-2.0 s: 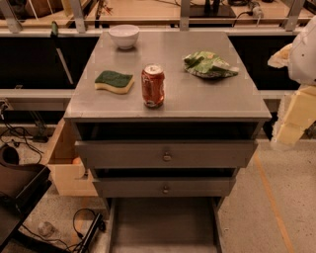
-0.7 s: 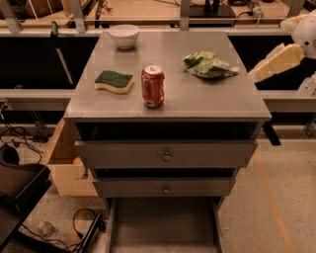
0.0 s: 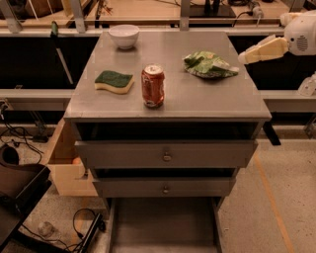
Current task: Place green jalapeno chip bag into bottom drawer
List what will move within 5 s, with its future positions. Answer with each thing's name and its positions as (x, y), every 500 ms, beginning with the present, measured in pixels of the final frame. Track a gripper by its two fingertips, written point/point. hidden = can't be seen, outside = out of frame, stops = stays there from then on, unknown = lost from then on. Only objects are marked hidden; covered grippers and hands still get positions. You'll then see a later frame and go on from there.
green jalapeno chip bag: (209, 65) (209, 65) (209, 65) (209, 65) (208, 65) (207, 65) (203, 64) (200, 63) stops
robot gripper: (240, 59)/(281, 18) (227, 61)/(264, 26) (215, 63)/(248, 34) (203, 66)/(232, 42) (192, 71)/(219, 50) (190, 71)/(209, 54) (190, 70)/(197, 59) (191, 68)/(192, 63) stops

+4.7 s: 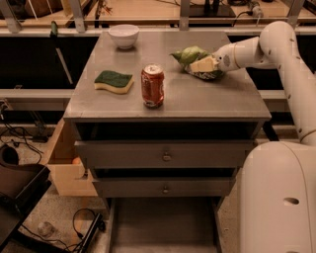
green jalapeno chip bag: (199, 63) (199, 63) (199, 63) (199, 63) (199, 63) (199, 63) (199, 63) (200, 57) (209, 34) (223, 23) (240, 43)
robot gripper: (192, 68)/(192, 63) (192, 68)/(192, 63) (192, 68)/(192, 63) (192, 68)/(192, 63) (192, 68)/(192, 63) (192, 68)/(192, 63) (192, 68)/(192, 63) (193, 62)/(193, 57) (203, 39)/(203, 34) (217, 29)/(217, 23) (232, 49)/(233, 43)

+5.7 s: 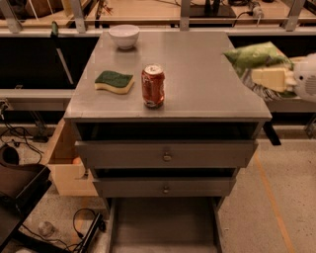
green jalapeno chip bag: (262, 70) (276, 132) (283, 163) (286, 179) (268, 199) (239, 221) (228, 228) (205, 224) (182, 219) (171, 217) (174, 219)
robot gripper: (253, 76)/(254, 69) (265, 135)/(266, 128) (271, 165)/(272, 158) (275, 180)/(275, 174) (258, 200)/(259, 194) (232, 222)/(232, 217) (222, 229)/(223, 224) (198, 224)/(199, 220) (175, 219)/(176, 215) (166, 217)/(167, 213) (170, 219)/(171, 215)

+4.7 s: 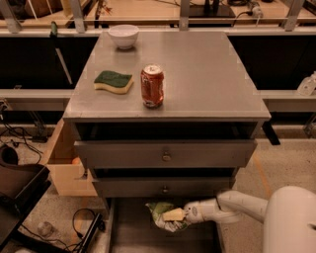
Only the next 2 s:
green jalapeno chip bag: (168, 216) (177, 221) (178, 225) (174, 229) (171, 233)
robot gripper: (163, 216)/(164, 212) (173, 221)/(175, 216) (175, 222)/(179, 217) (173, 222)/(180, 217) (171, 222)/(181, 217)

